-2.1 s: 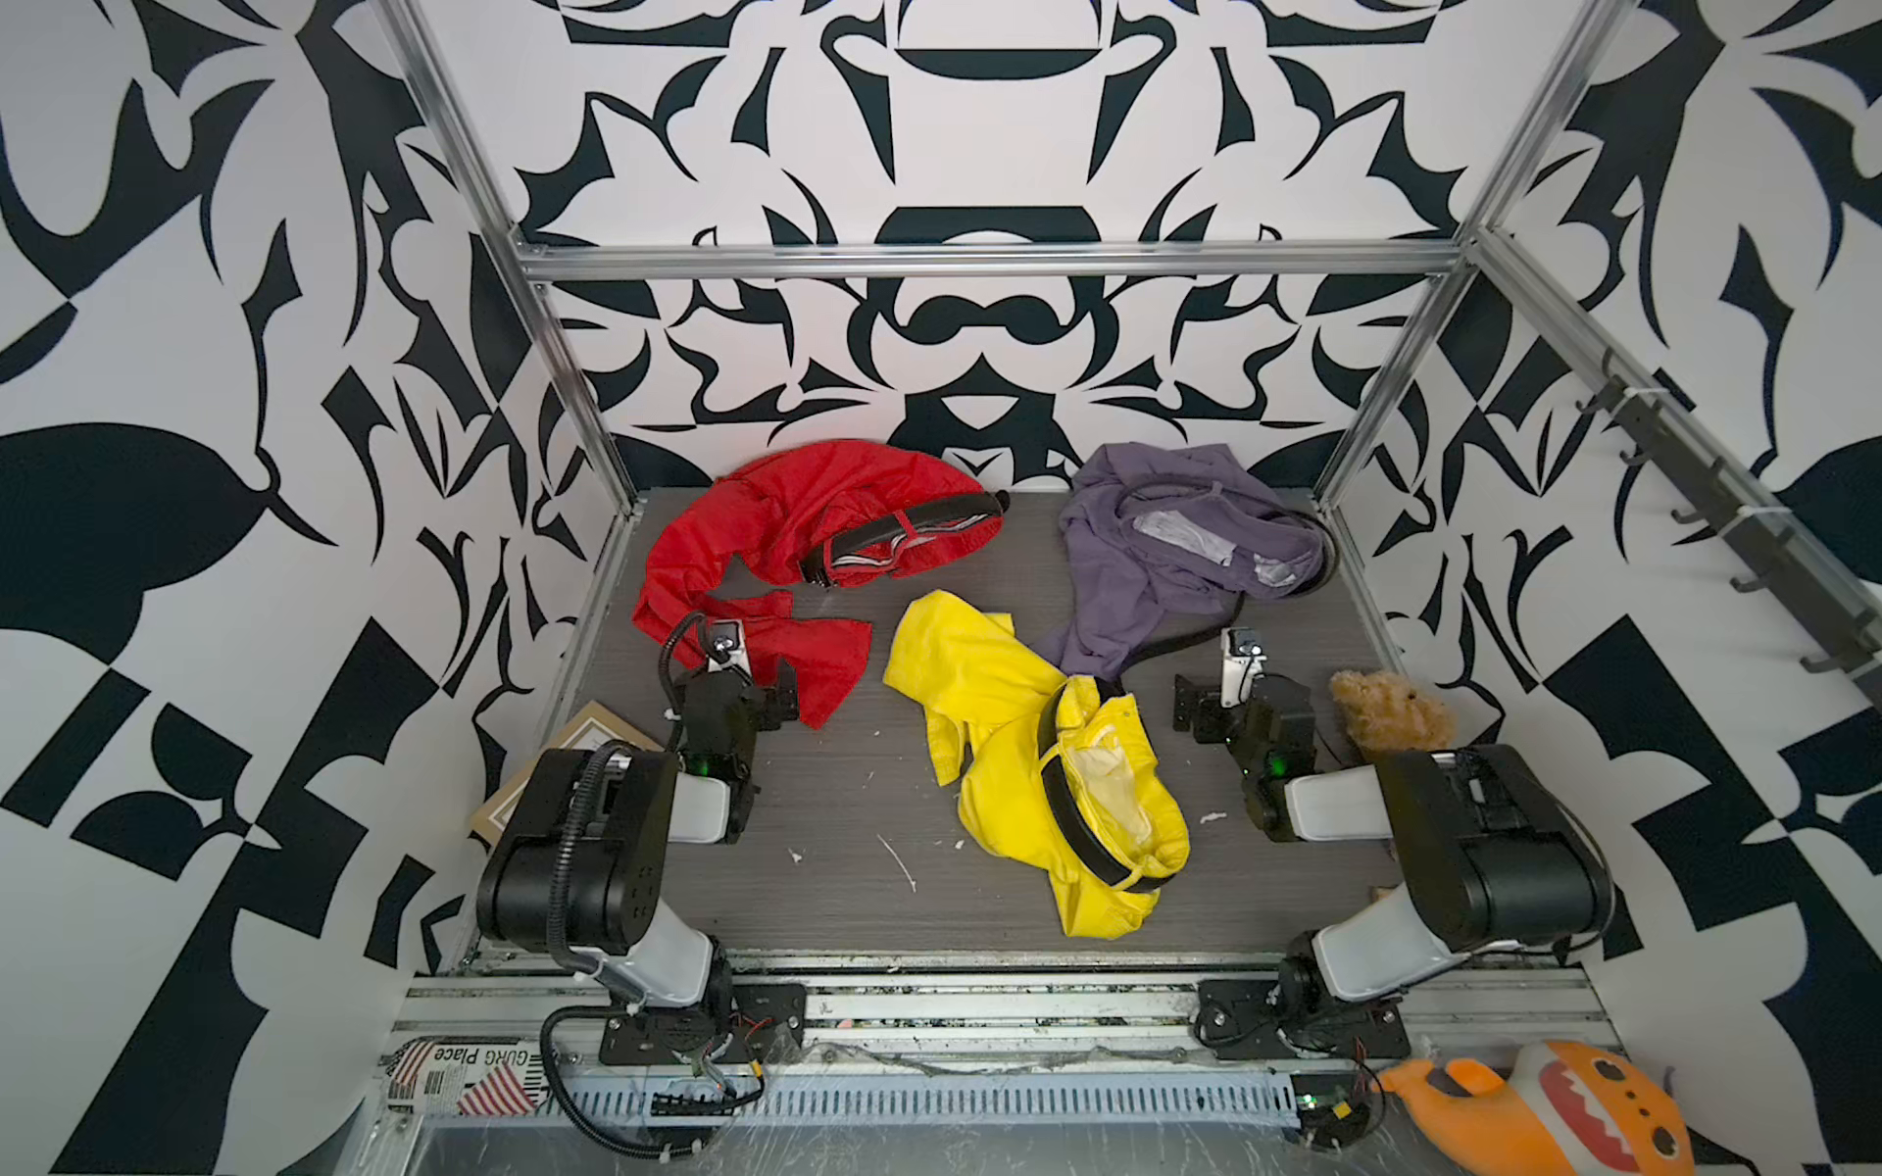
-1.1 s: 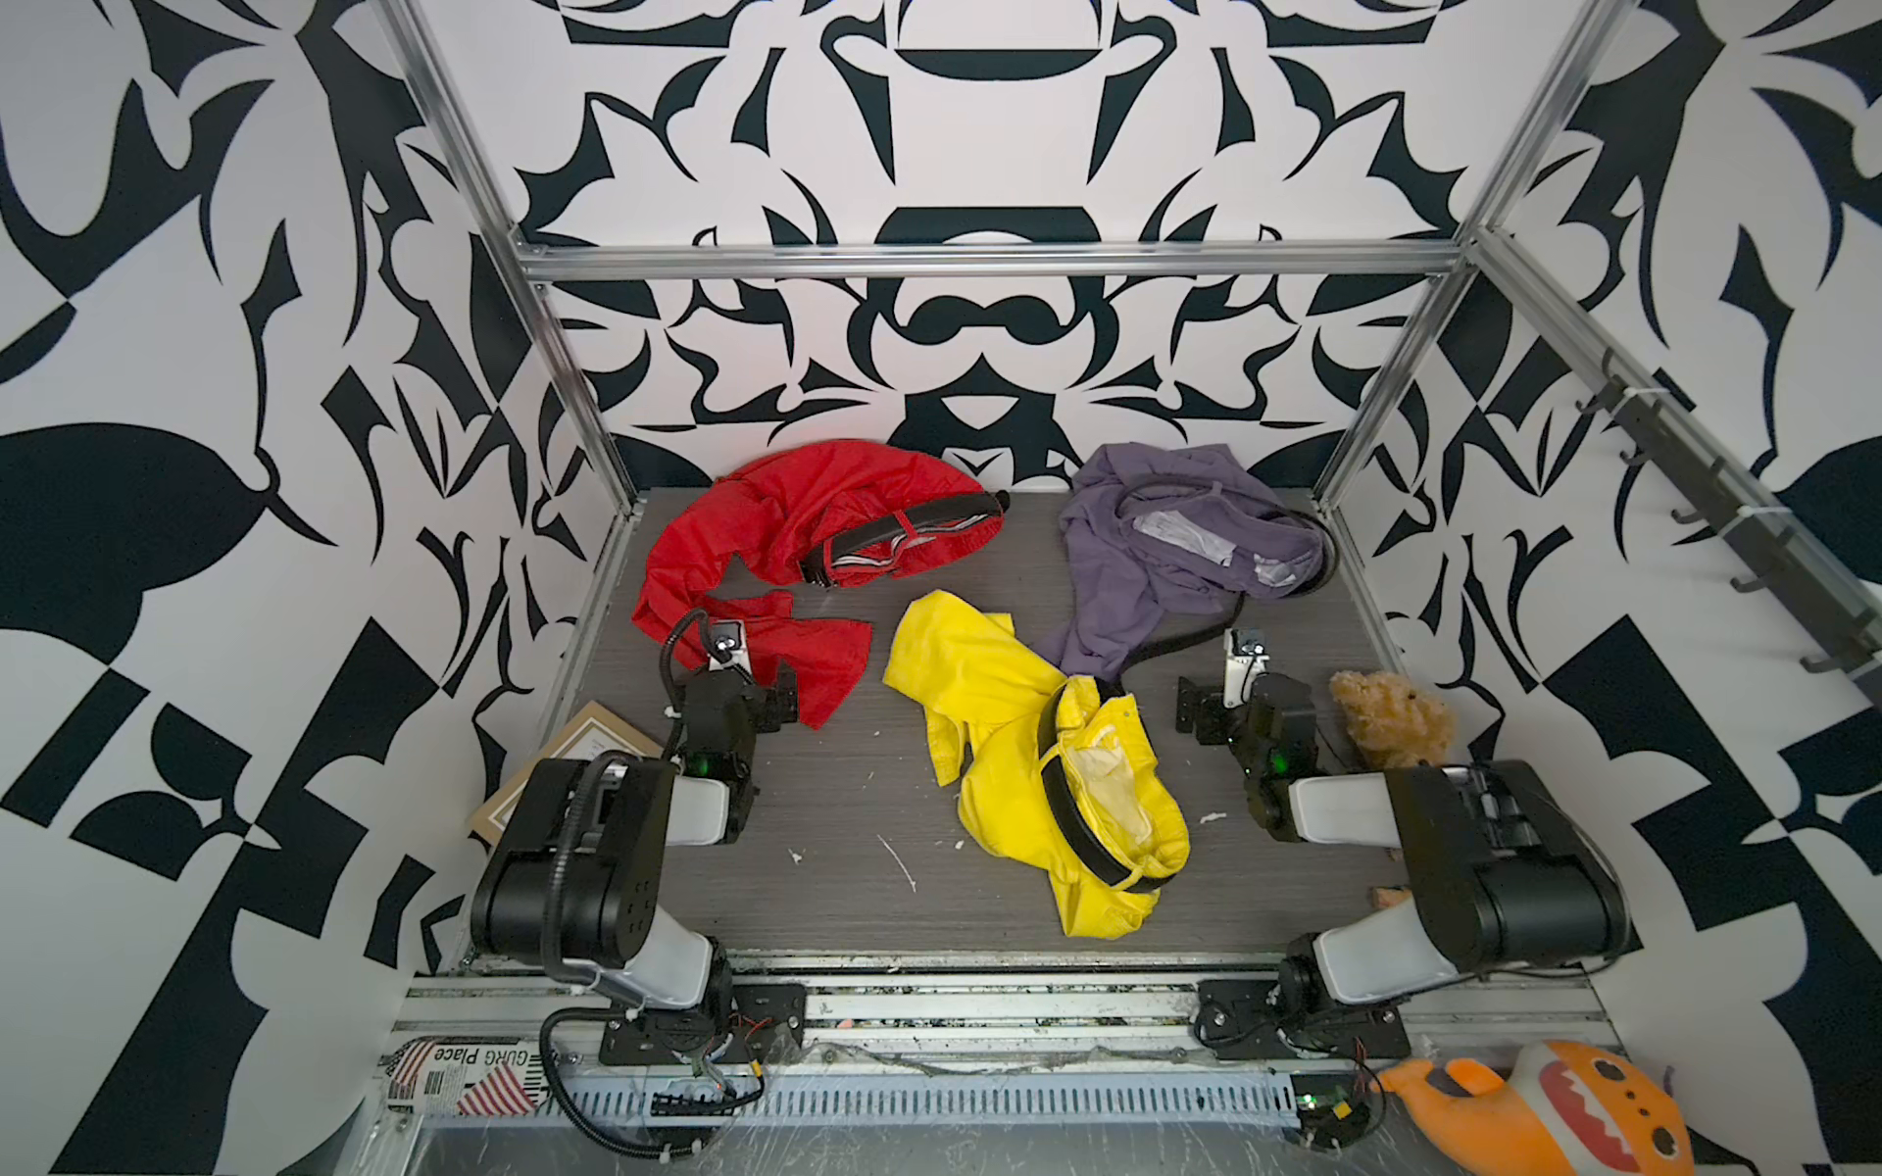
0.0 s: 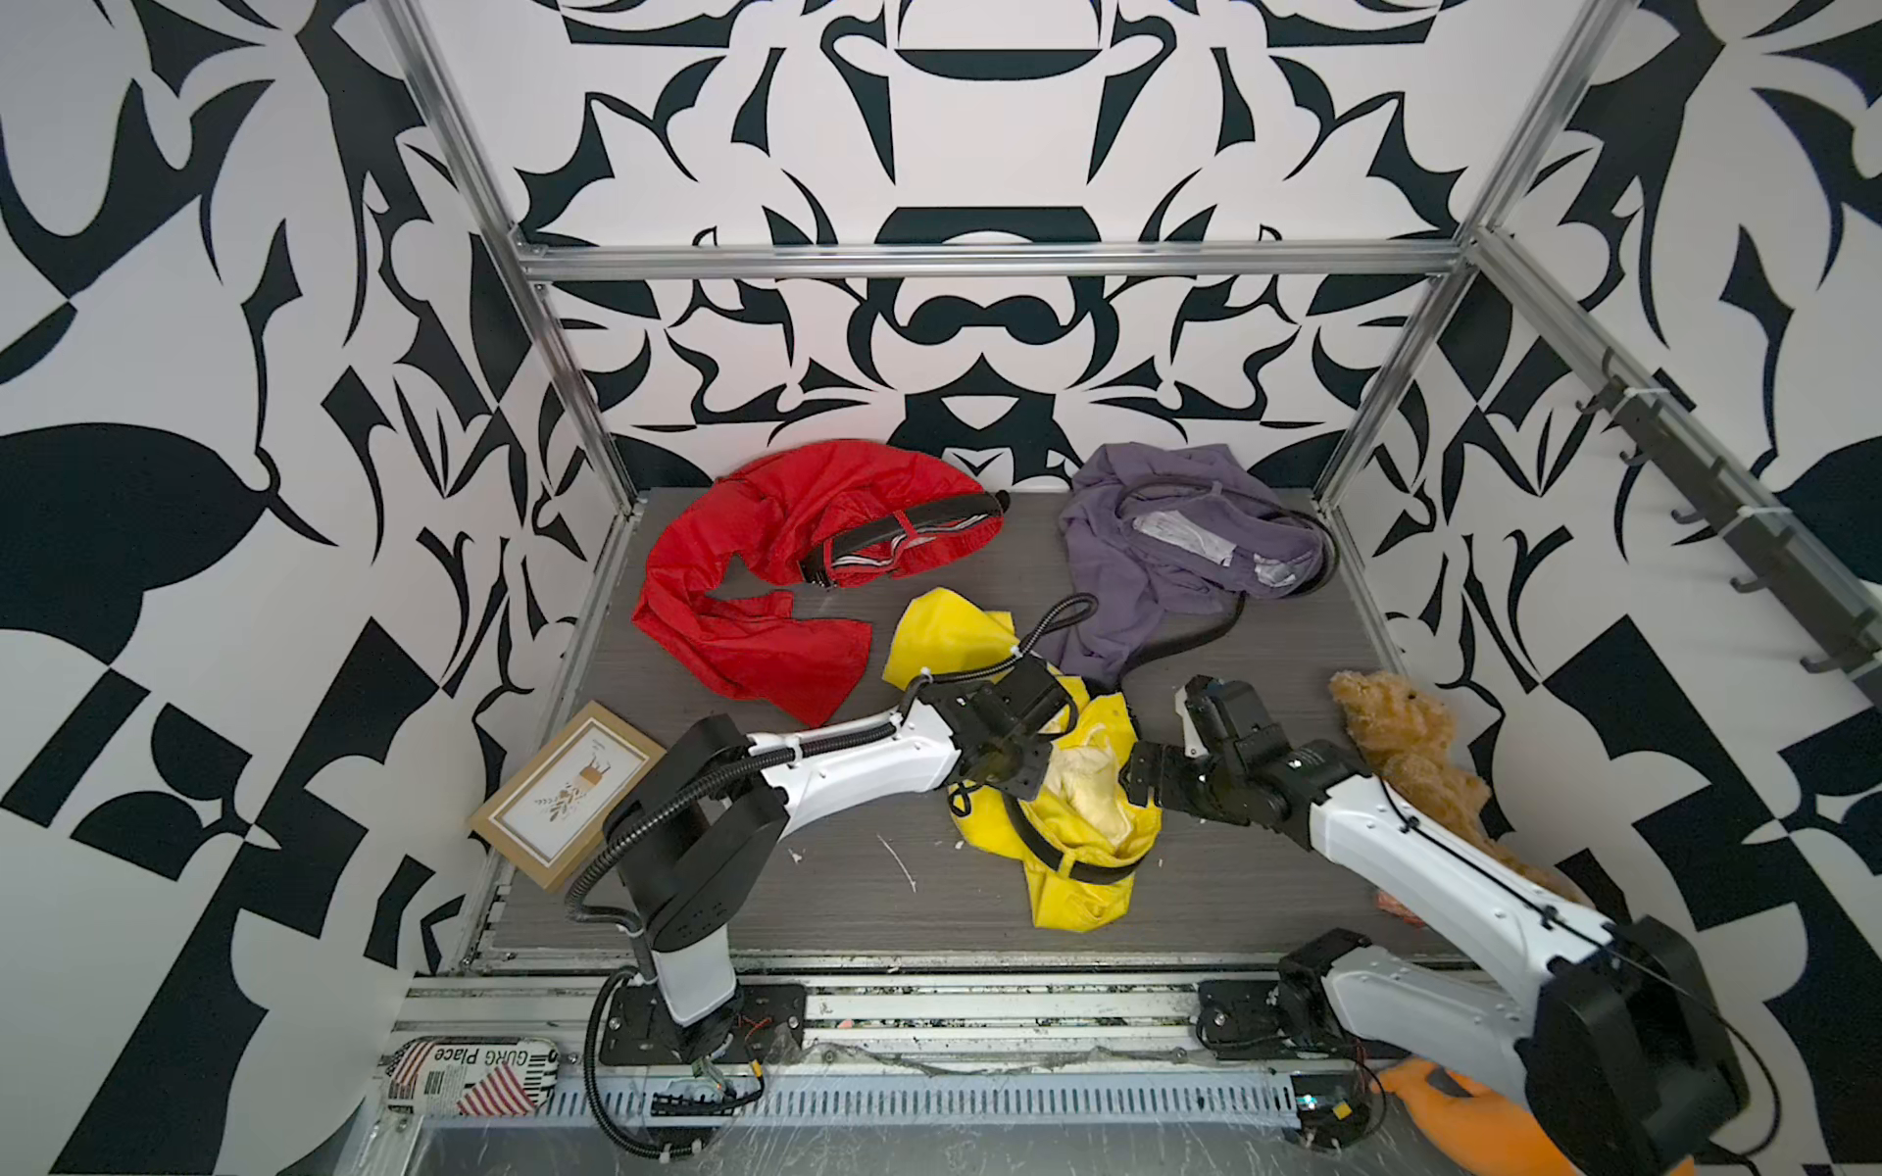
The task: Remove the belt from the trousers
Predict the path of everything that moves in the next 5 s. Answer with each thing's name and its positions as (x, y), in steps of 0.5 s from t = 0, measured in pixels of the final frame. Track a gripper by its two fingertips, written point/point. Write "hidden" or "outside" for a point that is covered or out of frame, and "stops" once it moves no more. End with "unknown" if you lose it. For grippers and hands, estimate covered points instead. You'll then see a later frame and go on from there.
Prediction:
yellow trousers: (1035, 759) (987, 709) (973, 691) (968, 697) (956, 700) (956, 691) (956, 688) (948, 688) (953, 679) (995, 656) (1007, 714)
black belt: (1070, 773) (986, 734) (959, 713) (959, 711) (988, 726) (1017, 738) (1017, 738) (1025, 740) (1047, 733) (1091, 689) (1115, 770)
robot's left gripper: (1003, 755)/(1038, 768) (947, 713)/(953, 715) (941, 573)/(947, 575) (919, 638)/(954, 646) (890, 647)/(959, 661) (1014, 733)/(1081, 774) (972, 800)/(1017, 832) (971, 798)/(974, 801) (955, 808)/(958, 811) (1027, 654)/(1031, 657) (1032, 800)/(1035, 803)
robot's right gripper: (1122, 777)/(1188, 791) (1050, 738)/(1073, 742) (1083, 584)/(1094, 583) (1025, 732)/(1036, 730) (1005, 783)/(1064, 771) (1143, 742)/(1218, 745) (1142, 743)/(1215, 747) (1066, 699)/(1125, 699) (974, 712)/(1010, 702) (1123, 574)/(1127, 573) (1131, 733)/(1159, 732)

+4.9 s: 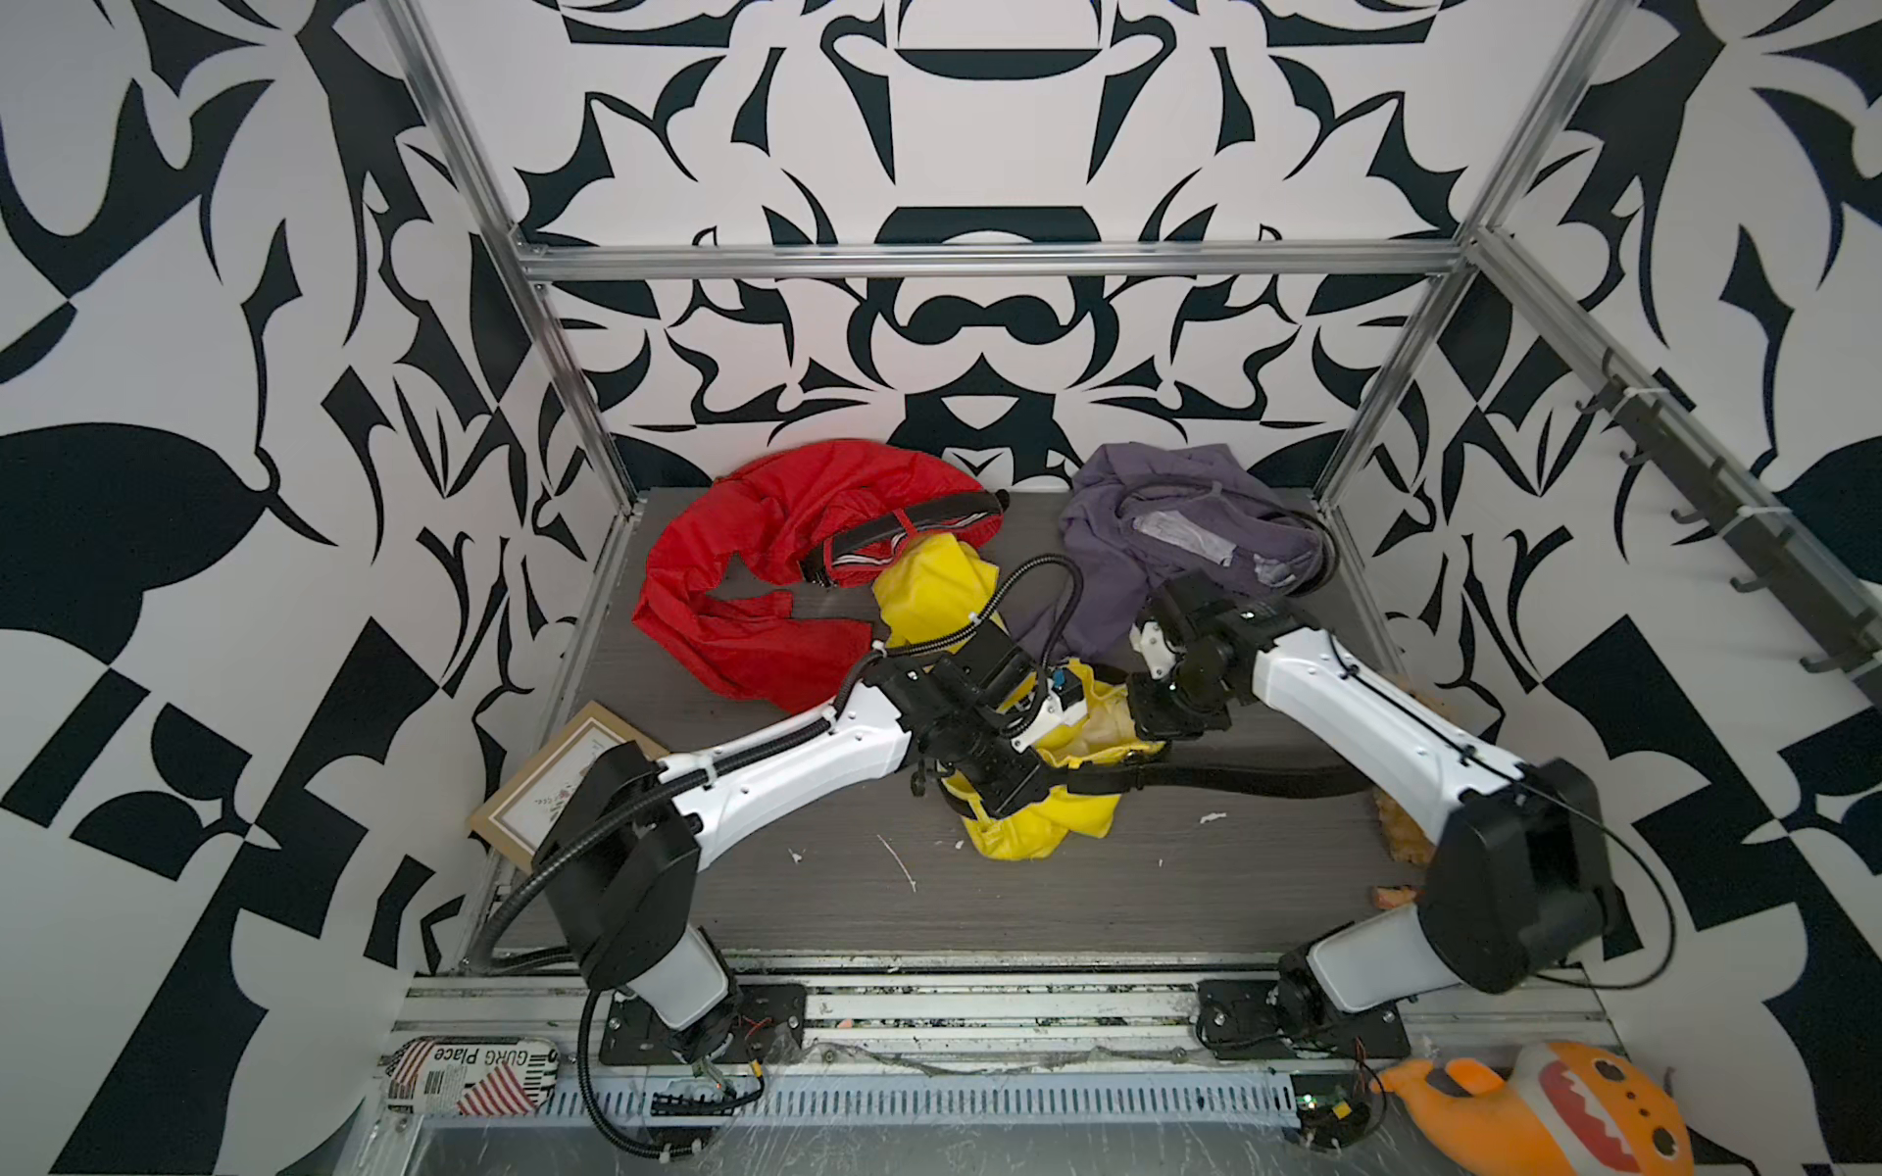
black belt: (1126, 773) (1072, 756) (1043, 741) (1029, 733) (1025, 731) (1020, 725) (1012, 713) stops
robot's left gripper: (1039, 785)/(1041, 788) (1003, 776)/(1006, 778) (993, 777)/(996, 779) (991, 773)/(994, 775) (988, 773)/(990, 775) (981, 771)/(983, 773) (939, 665)/(992, 711) (934, 683)/(990, 745) (969, 664)/(1014, 711) (989, 699)/(993, 703) (980, 716)/(985, 720)
robot's right gripper: (1140, 726)/(1146, 726) (1149, 677)/(1205, 654) (1069, 798)/(1082, 743) (1037, 791)/(1042, 735) (1034, 778)/(1038, 721) (1030, 748)/(1031, 722) (1065, 737)/(1068, 703) (1084, 735)/(1089, 700) (1082, 734)/(1089, 702) (1077, 735)/(1085, 705) (1075, 753)/(1088, 706)

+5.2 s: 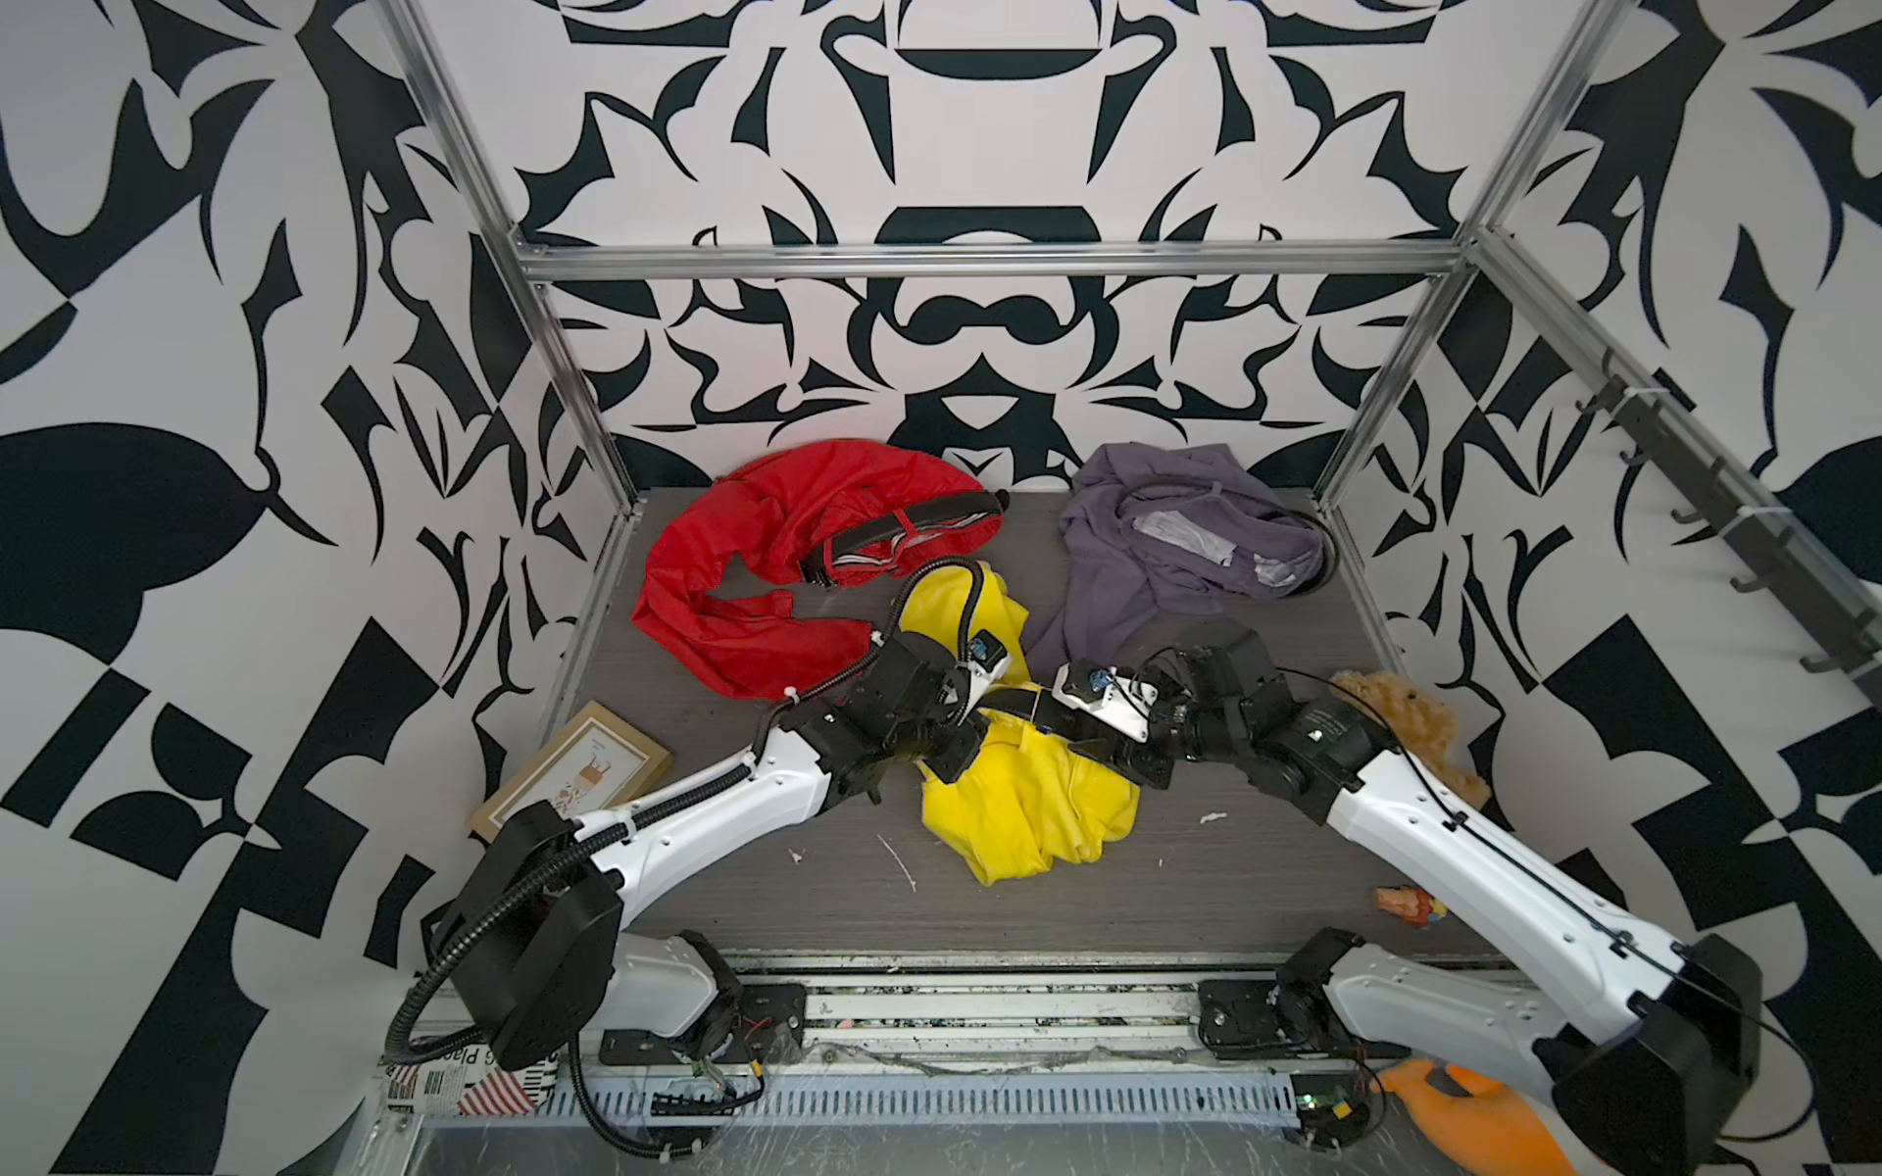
yellow trousers: (1012, 735) (1012, 735) (1012, 730) (1007, 724) (986, 714) (971, 706) (968, 707) (966, 718) (963, 725) stops
robot's left gripper: (979, 718)/(984, 722) (977, 723)/(982, 727) (942, 686)/(1001, 728) (987, 728)/(1048, 765) (1012, 706)/(1013, 706) (922, 706)/(925, 706) (926, 658)/(997, 703) (1006, 650)/(1042, 697) (1027, 672)/(1029, 676) (990, 710)/(994, 714) (985, 718)/(989, 721)
robot's right gripper: (1070, 749)/(1082, 704) (1044, 738)/(1051, 708) (1054, 736)/(1062, 704) (1050, 723)/(1059, 692) (1057, 718)/(1067, 687) (1066, 715)/(1075, 684) (1059, 710)/(1067, 679) (1060, 712)/(1066, 681) (1062, 706)/(1069, 676) (1044, 750)/(1059, 693) (1004, 758)/(1023, 691)

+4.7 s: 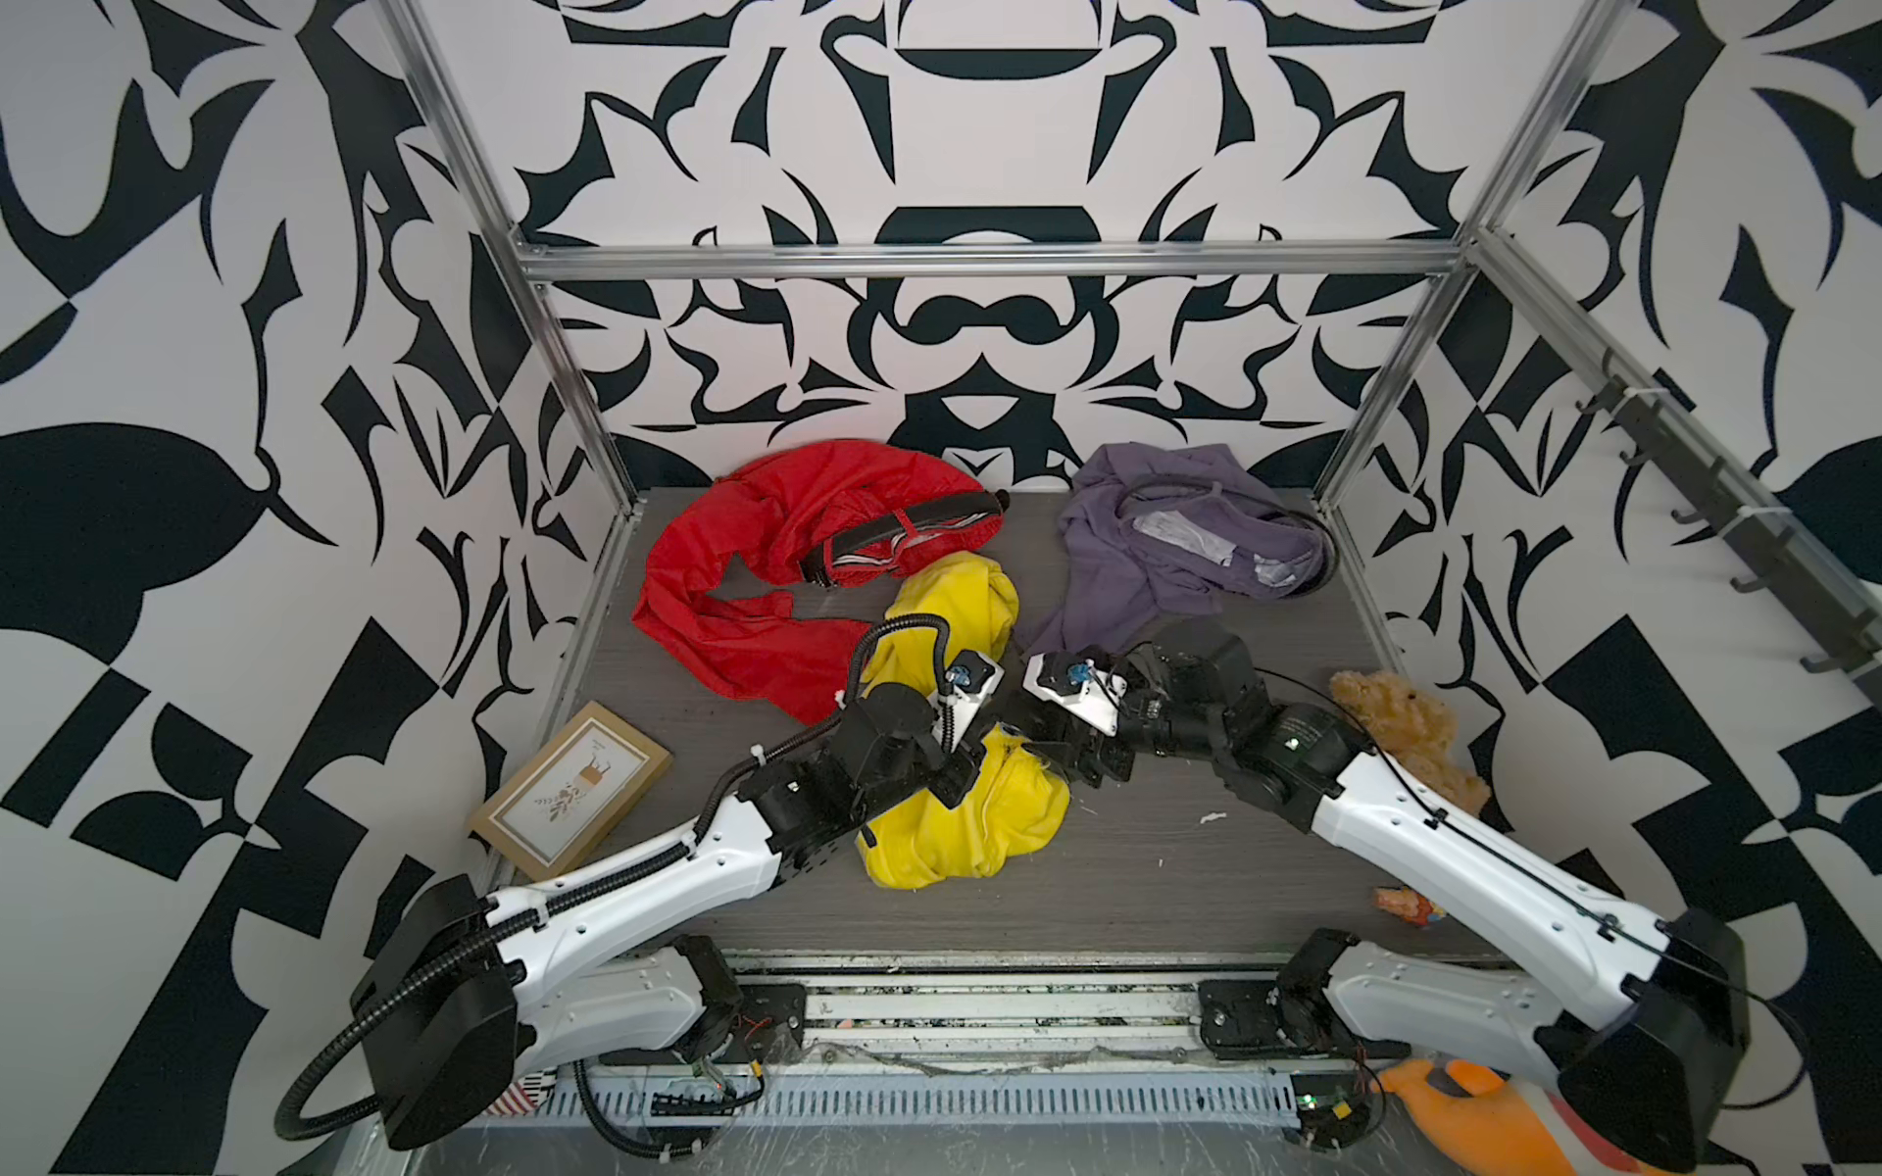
black belt: (1012, 714) (1002, 714) (999, 712) (996, 714) (990, 711) (993, 696) (1018, 677) (1023, 664) (974, 657) (1000, 623) (1009, 635)
robot's left gripper: (986, 715)/(990, 719) (985, 718)/(989, 721) (984, 716)/(989, 719) (982, 714)/(987, 718) (962, 707)/(967, 711) (920, 692)/(936, 699) (944, 619)/(1013, 677) (1000, 637)/(1002, 638) (879, 642)/(880, 643) (907, 582)/(980, 626) (1000, 584)/(1015, 602)
robot's right gripper: (1026, 746)/(1044, 680) (1000, 744)/(1021, 686) (992, 729)/(1015, 681) (989, 728)/(1004, 694) (1015, 726)/(1027, 693) (1041, 718)/(1052, 685) (1057, 694)/(1068, 663) (1054, 690)/(1065, 658) (1039, 691)/(1047, 658) (1059, 677)/(1069, 647) (1063, 686)/(1072, 657)

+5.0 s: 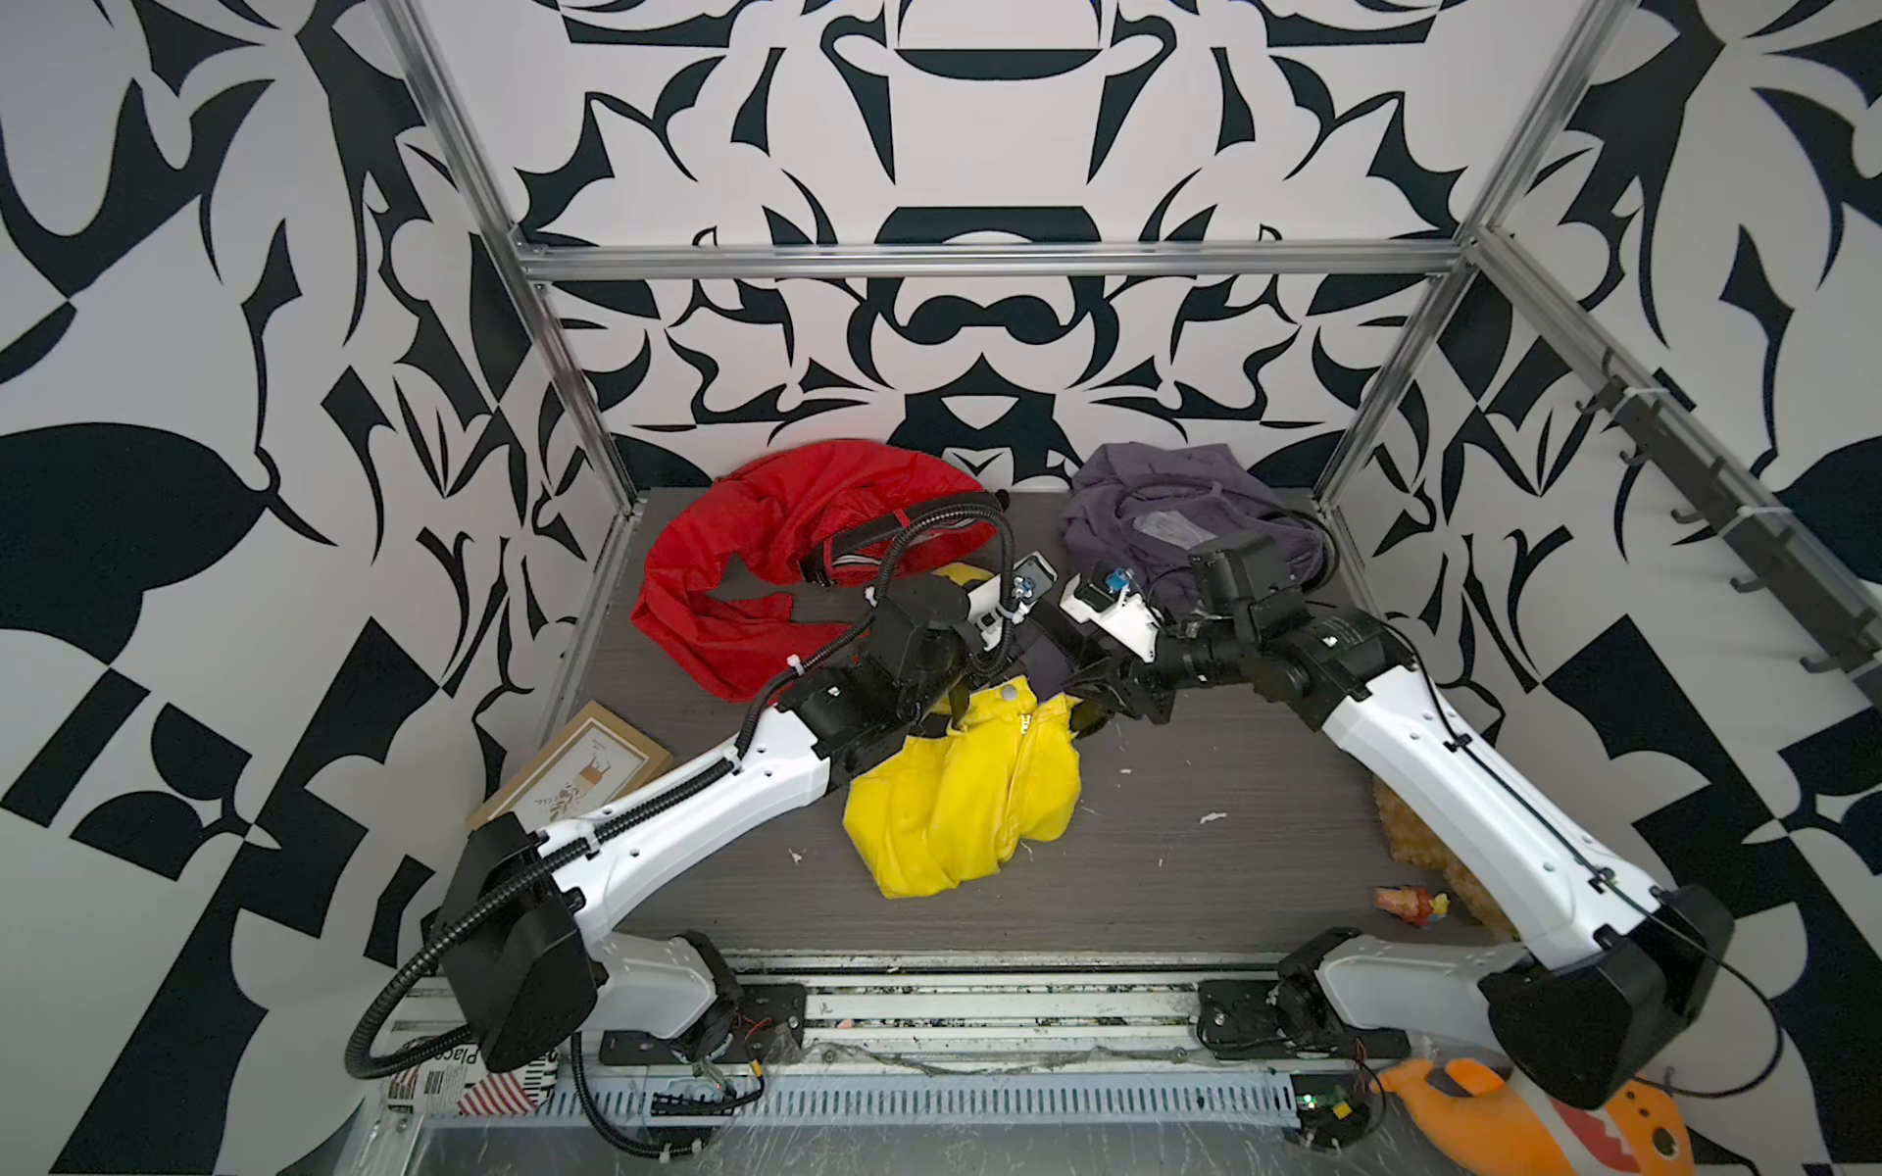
yellow trousers: (959, 750) (959, 735) (966, 739) (970, 739) (993, 736) (1007, 732) (1008, 727) (1005, 731) (999, 738) (993, 738) (973, 741)
black belt: (1009, 635) (913, 613) (910, 639) (1004, 635) (1050, 658) (1074, 677) (1091, 684) (1079, 678) (1068, 676) (1067, 691) (1051, 722)
robot's left gripper: (1000, 584)/(1015, 602) (862, 574)/(864, 575) (798, 610)/(824, 607) (866, 611)/(944, 634) (1022, 710)/(1066, 732) (1052, 727)/(1101, 747) (1075, 687)/(1129, 720) (1035, 689)/(1096, 720) (1040, 686)/(1105, 726) (1107, 673)/(1141, 694) (1084, 689)/(1086, 690)
robot's right gripper: (1063, 686)/(1072, 657) (1077, 676)/(1088, 645) (1082, 674)/(1095, 645) (1084, 648)/(1101, 623) (1086, 644)/(1103, 620) (1094, 611)/(1113, 587) (1069, 605)/(1090, 584) (1073, 611)/(1095, 589) stops

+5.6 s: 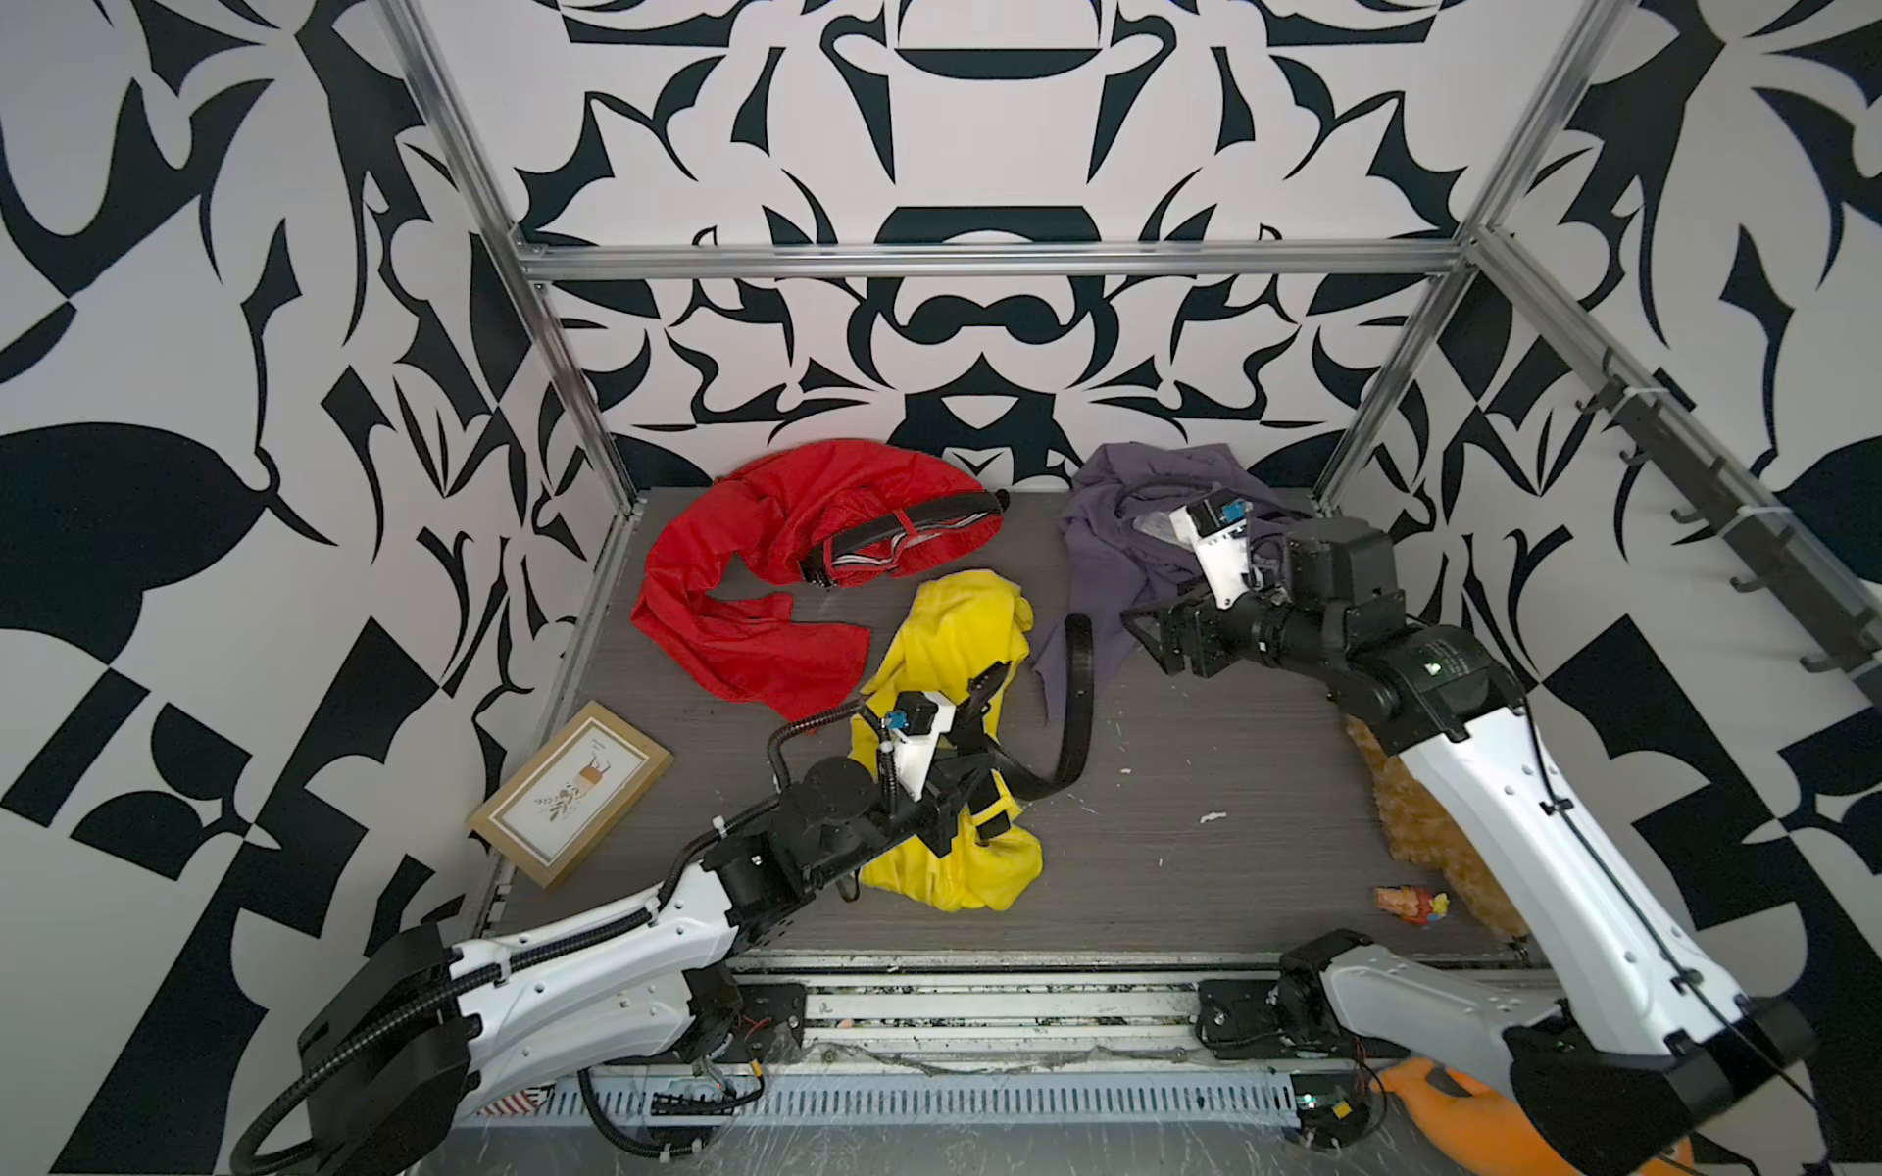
yellow trousers: (950, 744) (932, 753) (993, 692) (1042, 663) (1052, 661) (1053, 659) (1041, 656) (1034, 652) stops
black belt: (1032, 759) (1003, 785) (1009, 777) (1031, 789) (1033, 794) (1027, 789) (1022, 781) (981, 765) (960, 754) stops
robot's left gripper: (989, 751)/(991, 753) (942, 782)/(943, 783) (930, 784)/(932, 786) (916, 746)/(918, 748) (909, 723)/(911, 724) (910, 723)/(912, 724) (895, 718)/(896, 719) (876, 704)/(878, 705) (882, 704)/(884, 705) (876, 703)/(878, 703) (860, 678)/(862, 679)
robot's right gripper: (1123, 619)/(1174, 591) (993, 717)/(1034, 702) (1014, 692)/(1015, 692) (1148, 654)/(1200, 665) (1050, 758)/(1112, 739) (996, 739)/(1044, 729) (1013, 690)/(1046, 689) (1068, 660)/(1106, 658) (1005, 674)/(1043, 669) (1005, 656)/(1012, 655) (1118, 610)/(1129, 609)

